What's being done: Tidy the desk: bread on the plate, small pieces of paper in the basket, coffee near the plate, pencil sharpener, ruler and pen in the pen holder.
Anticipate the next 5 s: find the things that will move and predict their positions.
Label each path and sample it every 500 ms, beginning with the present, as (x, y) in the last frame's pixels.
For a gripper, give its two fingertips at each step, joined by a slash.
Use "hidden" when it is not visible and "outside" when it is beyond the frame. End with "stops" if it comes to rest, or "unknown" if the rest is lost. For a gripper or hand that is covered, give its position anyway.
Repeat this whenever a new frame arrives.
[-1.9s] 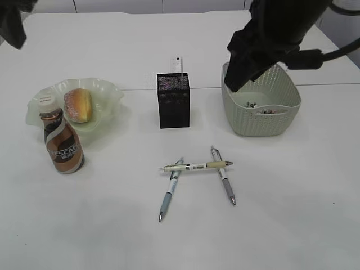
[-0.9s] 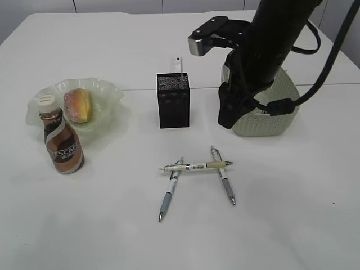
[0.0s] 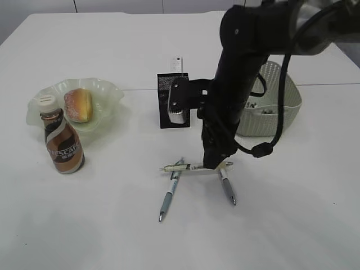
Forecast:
beige pen: (196, 167) (196, 167) (196, 167) (196, 167) (196, 167) (196, 167) (196, 167) (196, 166) (197, 164) (197, 160) (190, 145)
robot's right gripper: (211, 164)/(208, 142) (198, 168)/(195, 147) (198, 175)/(195, 154) (199, 177)/(196, 159) (199, 177)/(196, 160) (196, 175)/(194, 157) (196, 175)/(194, 157) (196, 177)/(194, 160) (196, 174)/(195, 165) (193, 161)/(194, 158) (186, 146)/(190, 144)

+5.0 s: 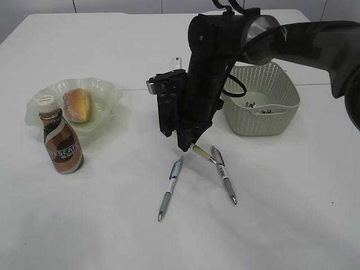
beige pen: (190, 145) (191, 133) (204, 108) (203, 60) (187, 34) (171, 38) (170, 55) (168, 82) (167, 94) stops
robot's right gripper: (186, 146)/(190, 144) (184, 130)/(188, 128) (207, 121)/(212, 119) (202, 45)/(207, 43) (182, 29)/(187, 27) (170, 39)/(175, 38) (168, 51)/(173, 50) (164, 57)/(176, 54) (166, 55)/(180, 53) (191, 78)/(206, 76) (212, 136)/(227, 133)

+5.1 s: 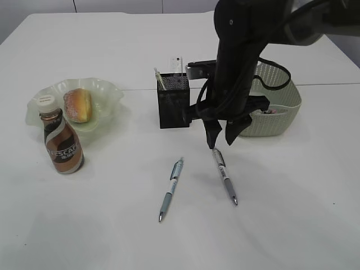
grey pen: (224, 175) (224, 175) (224, 175) (224, 175) (224, 175) (224, 175) (224, 175) (224, 175) (224, 175) (224, 174) (221, 163)
robot's right gripper: (214, 143)/(229, 140) (209, 145)/(223, 142) (213, 149)/(227, 145) (220, 165)/(235, 161) (221, 171)/(235, 167) (221, 171)/(235, 167) (221, 171)/(235, 167) (221, 171)/(235, 167) (221, 176)/(235, 172) (224, 176)/(228, 175) (219, 165)/(223, 164)

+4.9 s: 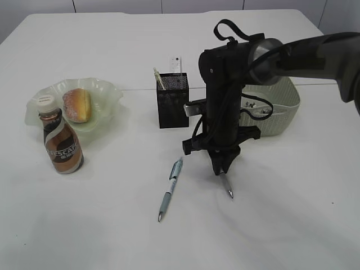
grey pen: (221, 169) (222, 145) (218, 124) (201, 78) (185, 50) (175, 54) (169, 59) (169, 91) (169, 96) stops
robot's left gripper: outside outside outside outside outside outside outside outside outside/(11, 32) (70, 71)/(90, 73) (114, 103)/(132, 106)
robot's right gripper: (220, 170)/(224, 169) (218, 137)/(221, 136) (225, 144)/(229, 143) (201, 79)/(204, 78) (172, 39)/(175, 38) (168, 55)/(171, 55) (172, 62)/(175, 61) (171, 70)/(186, 66) (185, 68)/(204, 66) (197, 69)/(218, 68) (259, 47)/(280, 50)

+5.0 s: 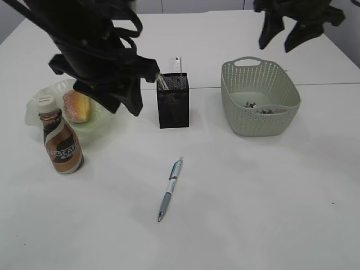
blue pen: (171, 189) (171, 189) (171, 189) (171, 189) (171, 189) (170, 188) (163, 185) (161, 164) (167, 87) (162, 46) (172, 42)
robot's left gripper: (118, 108)/(136, 110) (152, 165)/(169, 168) (163, 180)/(179, 183) (165, 188)/(180, 191) (165, 191)/(178, 195) (166, 192)/(169, 193) (165, 185)/(168, 187) (155, 179)/(158, 180) (180, 90)/(183, 90) (165, 53)/(168, 53) (173, 53)/(175, 52)
robot's right gripper: (267, 46)/(288, 49) (327, 42)/(348, 47) stops

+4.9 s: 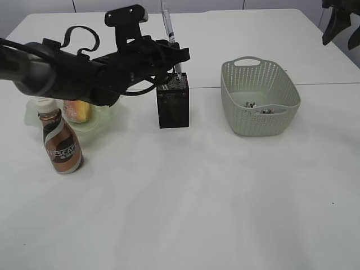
blue pen: (172, 39) (170, 57) (171, 77) (173, 91) stops
robot's left gripper: (174, 51)/(177, 50) (171, 69)/(173, 69) (165, 79)/(179, 79) (151, 60)/(168, 61) (88, 54)/(112, 56) (33, 59)/(62, 61) outside outside stops
robot's right gripper: (328, 43)/(349, 46) (328, 43)/(350, 47) (328, 43)/(350, 47) (322, 35)/(343, 40) outside outside outside outside outside outside outside

